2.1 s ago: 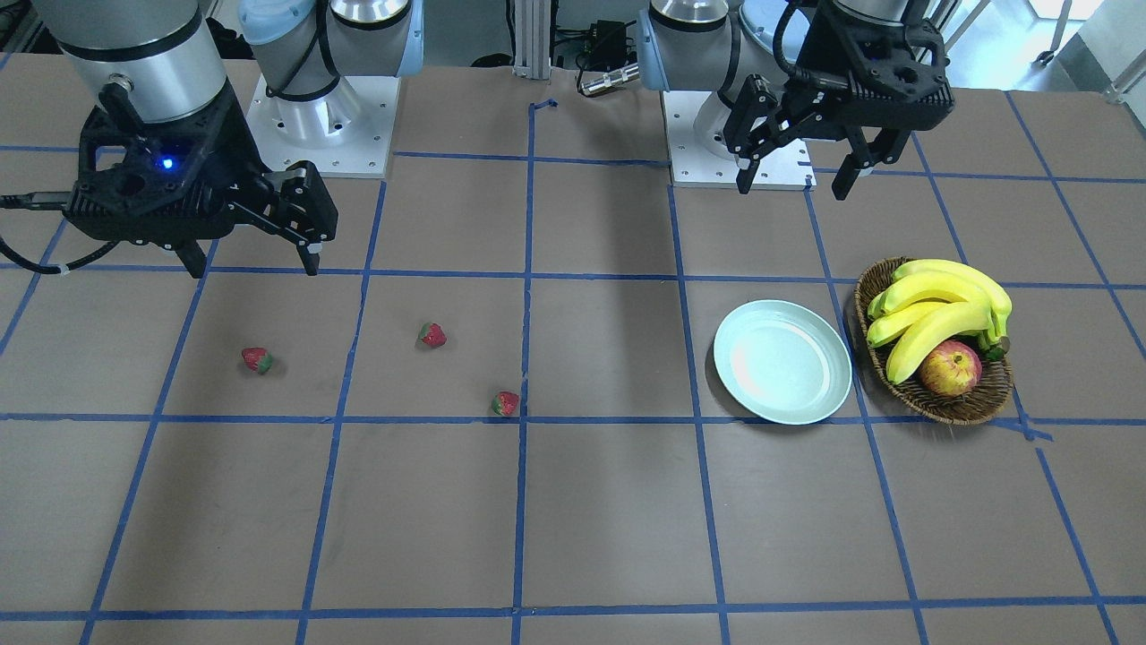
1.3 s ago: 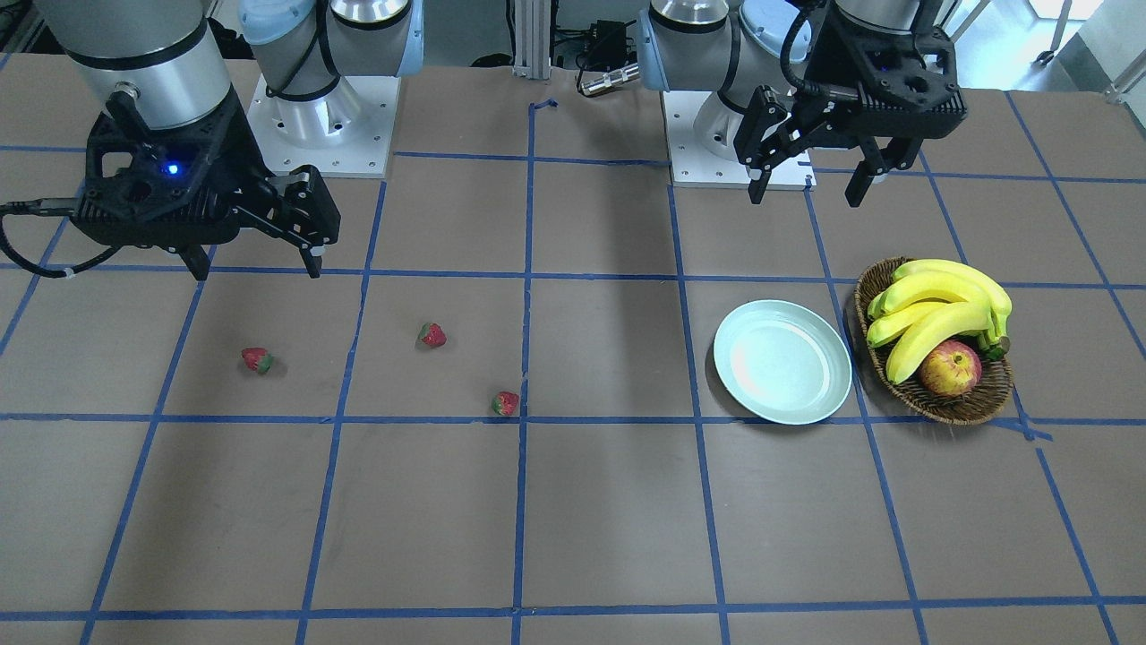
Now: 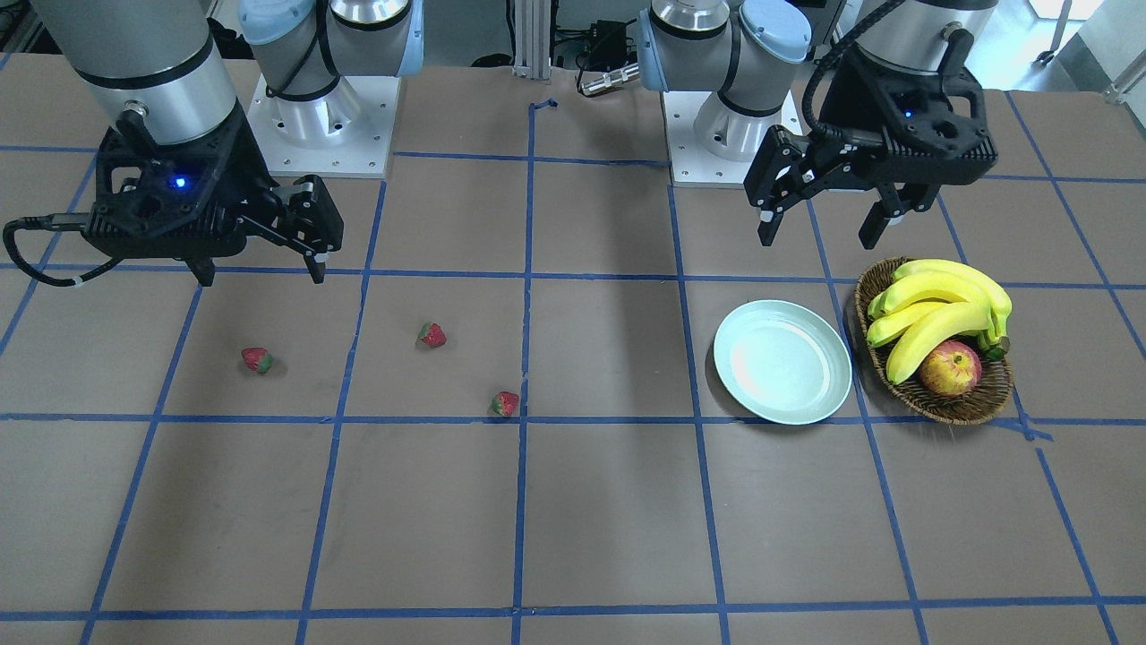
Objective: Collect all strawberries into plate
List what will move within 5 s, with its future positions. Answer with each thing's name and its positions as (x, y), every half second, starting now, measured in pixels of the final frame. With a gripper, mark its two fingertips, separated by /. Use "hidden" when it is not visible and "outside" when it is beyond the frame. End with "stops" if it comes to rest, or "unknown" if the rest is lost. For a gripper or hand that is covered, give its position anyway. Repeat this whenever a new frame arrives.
red strawberry: (505, 403) (505, 403) (505, 403) (505, 403) hidden hidden hidden hidden hidden (620, 364) (620, 364)
robot's right gripper: (314, 272)/(209, 273) (317, 266)/(213, 267) (420, 330)/(332, 335) (501, 403)/(428, 405) (525, 417)/(464, 414) (517, 418)/(475, 416) (542, 409)/(518, 408) (613, 369)/(590, 369) (623, 363)/(570, 362) (524, 369)/(459, 363) (447, 363)/(384, 355)

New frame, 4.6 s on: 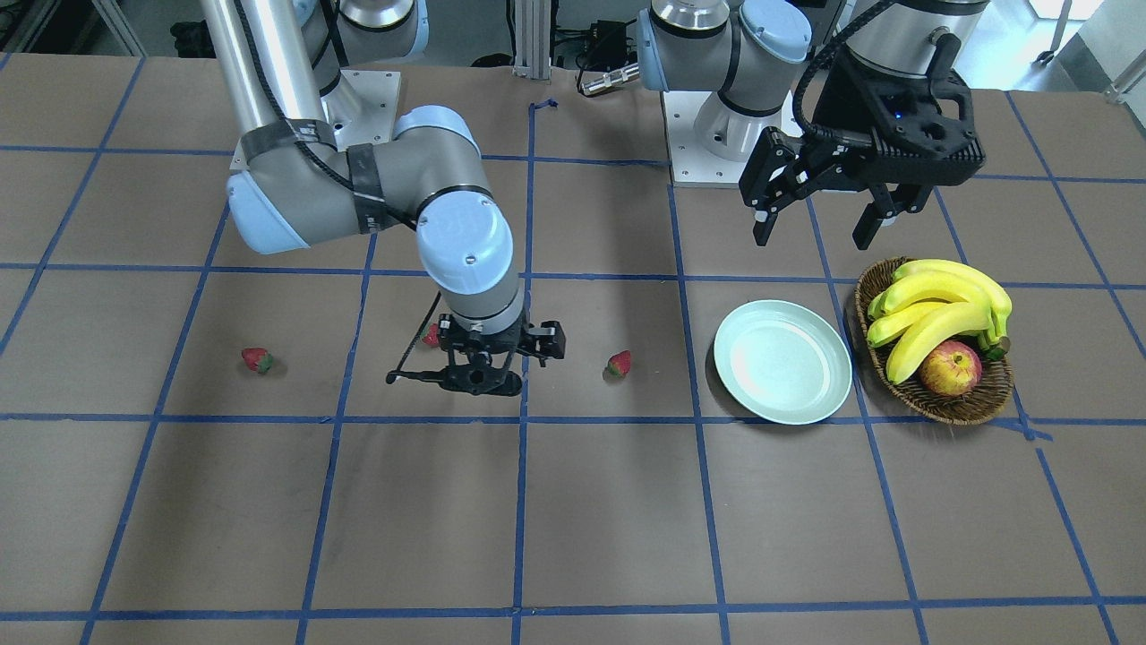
red strawberry: (432, 335) (432, 335) (432, 335) (445, 337) (510, 349) (576, 360) (594, 366) (592, 373) stops
robot's left gripper: (854, 244)/(765, 241) (854, 244)/(765, 241) (856, 247)/(767, 243) (849, 250)/(761, 246) (827, 275)/(745, 273) (819, 295)/(739, 293) (817, 296)/(738, 294) (796, 312)/(721, 309) (722, 352)/(655, 344) (682, 376)/(620, 365) (663, 386)/(603, 374)
robot's right gripper: (497, 368)/(432, 361) (445, 360)/(383, 352) (443, 352)/(397, 346) (442, 352)/(417, 350) (516, 364)/(492, 364) (590, 374)/(566, 374) (598, 371)/(553, 374) (515, 379)/(449, 376) (401, 386)/(332, 384) (303, 382)/(236, 384) (282, 371)/(223, 375)

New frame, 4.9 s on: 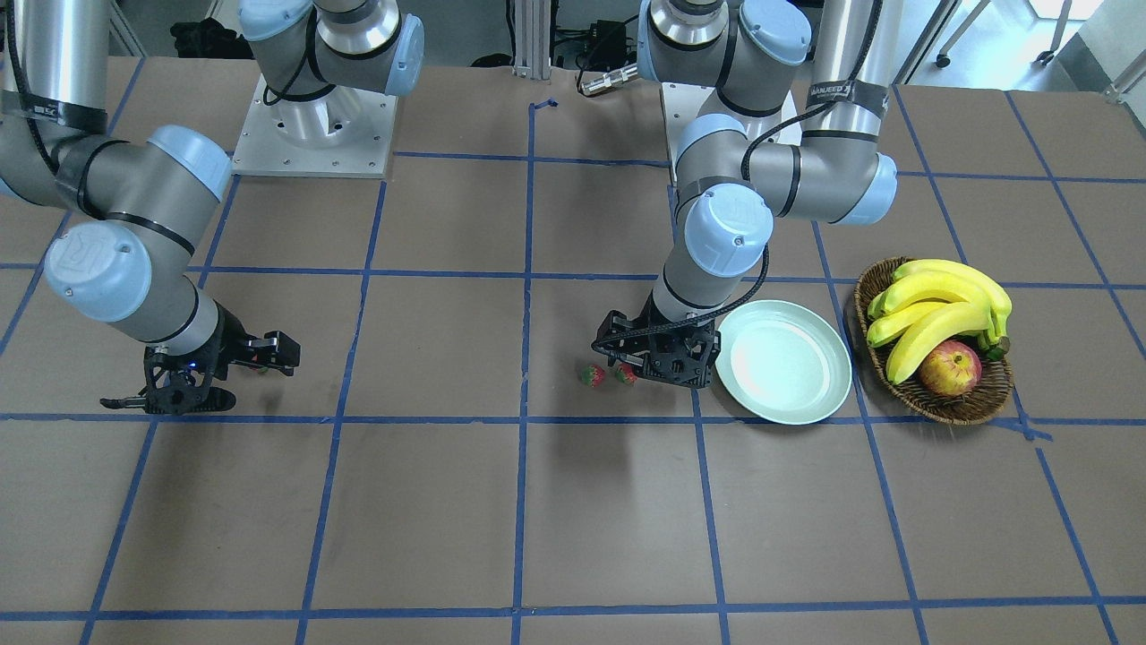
red strawberry: (627, 371) hidden hidden hidden hidden hidden (800, 374) (806, 380) (812, 386) stops
red strawberry: hidden hidden hidden (354, 363) (453, 353) (500, 347) (548, 341) stops
robot's left gripper: (666, 386)/(606, 374) (655, 386)/(598, 375) (635, 385)/(606, 380) (633, 386)/(613, 383) (699, 391)/(677, 389) (789, 386)/(766, 386) (800, 378)/(779, 377) (825, 377)/(774, 376) (793, 385)/(739, 385) (681, 382)/(629, 387) (615, 384)/(569, 393)
robot's right gripper: (279, 375)/(218, 379) (277, 364)/(234, 367) (266, 372)/(242, 373) (358, 376)/(334, 377) (491, 359)/(469, 359) (562, 355)/(541, 357) (573, 354)/(540, 358) (573, 352)/(513, 358) (494, 354)/(421, 356) (389, 295)/(301, 293) (358, 227)/(258, 224)

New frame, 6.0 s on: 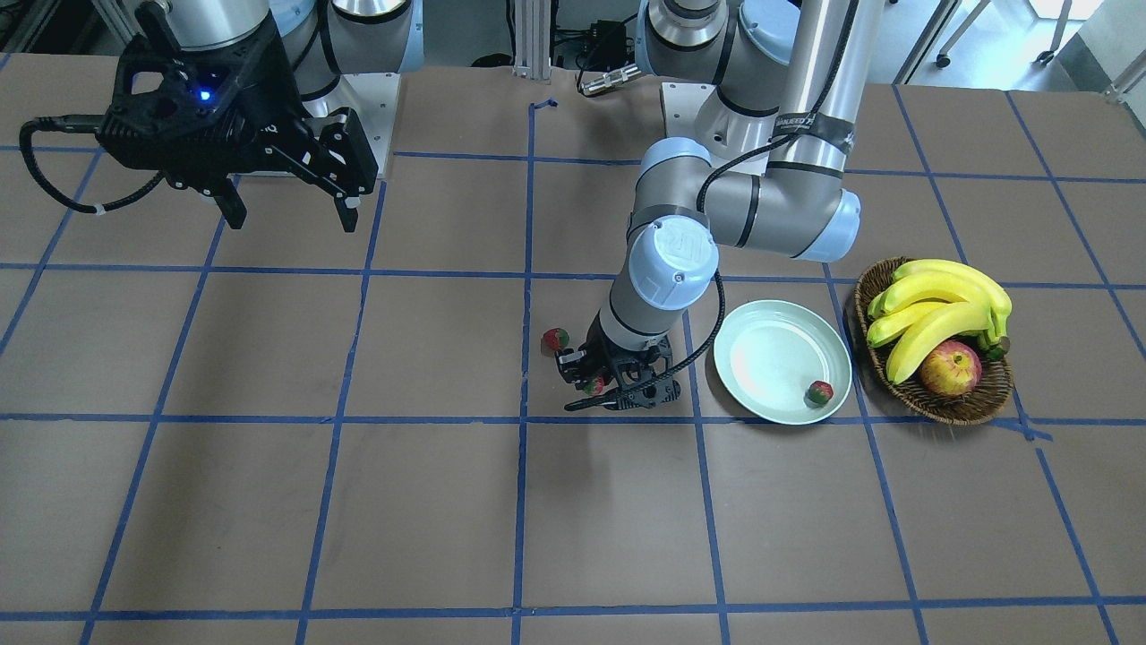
red strawberry: (595, 380) (676, 368) (757, 357) (800, 350) stops
robot's left gripper: (599, 391)/(576, 395) (709, 400)/(685, 401) (786, 368)/(764, 367) (804, 361)/(779, 360) (778, 365)/(734, 366) (638, 353)/(594, 361) (569, 348)/(527, 358) (570, 345)/(533, 355) (561, 345)/(541, 351) (631, 362)/(609, 366) (757, 374)/(734, 374)

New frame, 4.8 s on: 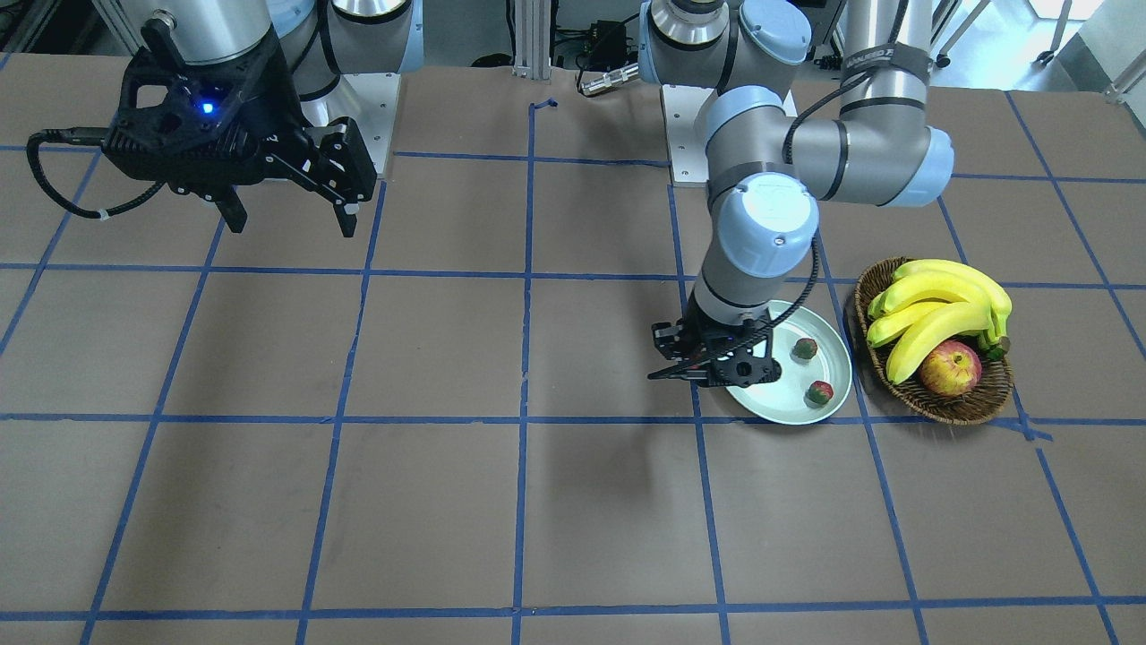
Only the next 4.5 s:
red strawberry: hidden (806, 360) (800, 360) (788, 372) (775, 388) (765, 400) stops
robot's left gripper: (694, 370)/(672, 372) (801, 369)/(778, 368) (805, 368)/(784, 366) (793, 378)/(770, 376) (811, 374)/(767, 370) (829, 303)/(773, 294) (831, 237)/(755, 222) (860, 240)/(764, 221) (848, 231)/(754, 216) (844, 227)/(751, 215)

